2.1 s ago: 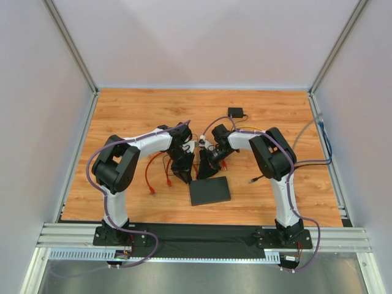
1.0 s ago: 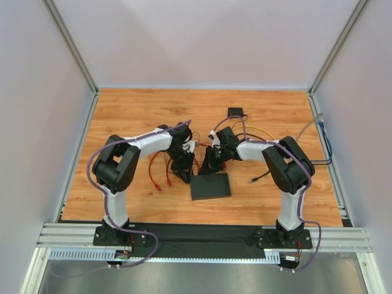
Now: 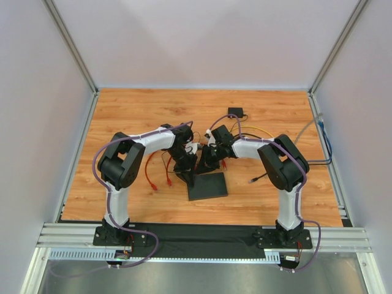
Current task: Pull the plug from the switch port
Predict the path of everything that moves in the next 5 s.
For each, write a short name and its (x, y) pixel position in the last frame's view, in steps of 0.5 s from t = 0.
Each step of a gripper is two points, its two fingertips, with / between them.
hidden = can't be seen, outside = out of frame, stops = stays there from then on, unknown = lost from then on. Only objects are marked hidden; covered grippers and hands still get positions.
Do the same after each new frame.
red ethernet cable: (170, 163) (172, 159) (180, 153) (187, 143) (184, 140) (178, 151) (170, 126) (204, 123) (254, 129) (258, 140) (258, 143)
thin black power cord: (198, 151) (199, 149) (200, 148) (200, 145) (197, 143) stops
robot's left gripper: (192, 186)/(193, 186) (191, 187)/(193, 187) (191, 162)/(193, 163) (174, 149)/(177, 149) (173, 149)/(176, 150) (161, 149)/(165, 149) (151, 147)/(154, 146) (151, 153)/(154, 153) (166, 157)/(169, 157) (173, 161)/(175, 161) (180, 161)/(182, 160)
robot's right gripper: (197, 172)/(197, 172) (198, 170)/(199, 170) (209, 158)/(209, 158) (216, 140)/(217, 141) (207, 133)/(208, 133) (203, 143)/(204, 143) (191, 128)/(191, 128) (218, 92)/(218, 93) (268, 140)/(268, 141) (268, 165)/(276, 175) (221, 150)/(224, 150)

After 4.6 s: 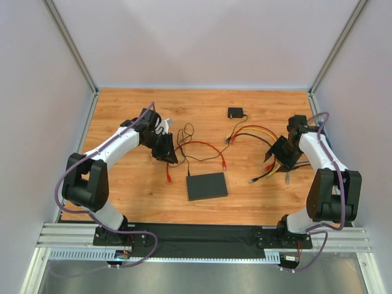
black network switch: (207, 186) (207, 186) (207, 186) (207, 186) (207, 186) (207, 186) (207, 186) (206, 187) (205, 189) (203, 192) (200, 195)
robot's left gripper: (174, 162)/(177, 162) (181, 164)/(183, 163) (182, 169)/(185, 169) (184, 168)/(188, 167) (186, 170)/(190, 170) (188, 170)/(189, 170) stops
robot's right gripper: (265, 162)/(275, 171) (209, 163)/(212, 163) (209, 181)/(212, 180) (210, 184)/(213, 183) (210, 186)/(213, 185) (209, 186)/(213, 185) (198, 176)/(206, 173) (191, 176)/(198, 174) (190, 178)/(195, 177) (192, 179)/(194, 178) (191, 180)/(192, 180)

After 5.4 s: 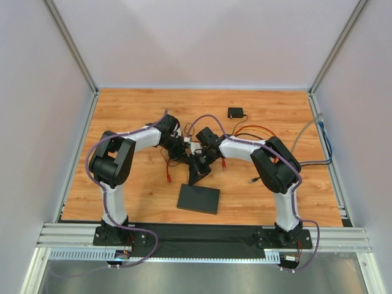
red ethernet cable: (194, 156) (194, 156) (194, 156) (194, 156) (197, 150) (210, 132) (222, 118) (226, 121) (247, 139) (261, 151) (260, 152)
thin black power cord: (195, 145) (195, 143) (199, 136) (201, 134) (201, 135) (202, 133) (202, 131) (197, 131) (199, 132) stops
robot's left gripper: (190, 163)/(190, 163) (184, 158)/(184, 158) (179, 132)/(179, 132) (175, 147)/(175, 147) (171, 147)/(171, 147) (160, 148)/(160, 148) (159, 147)/(159, 147) (150, 120)/(150, 120) (172, 128)/(172, 128) (183, 134)/(187, 134) (155, 130)/(173, 131)
robot's right gripper: (190, 184)/(190, 184) (199, 176)/(201, 176) (220, 153)/(230, 153) (221, 152)/(228, 152) (223, 154)/(223, 154) (239, 121)/(239, 121) (254, 115)/(254, 115) (251, 119)/(251, 119) (285, 137)/(285, 137) (283, 168)/(283, 168) (278, 164)/(288, 168)

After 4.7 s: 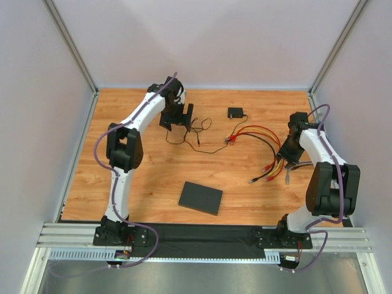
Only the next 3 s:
robot's left gripper: (172, 130)/(189, 130) (160, 157)/(163, 158) (174, 192)/(174, 192) (182, 192)/(182, 192) (190, 176)/(190, 176) (172, 167)/(184, 170) (170, 186)/(184, 185)
robot's right gripper: (280, 163)/(285, 167) (254, 160)/(263, 162) (230, 193)/(230, 193) (221, 195)/(221, 195) (213, 178)/(213, 178) (227, 175)/(234, 175) (234, 187)/(251, 189)

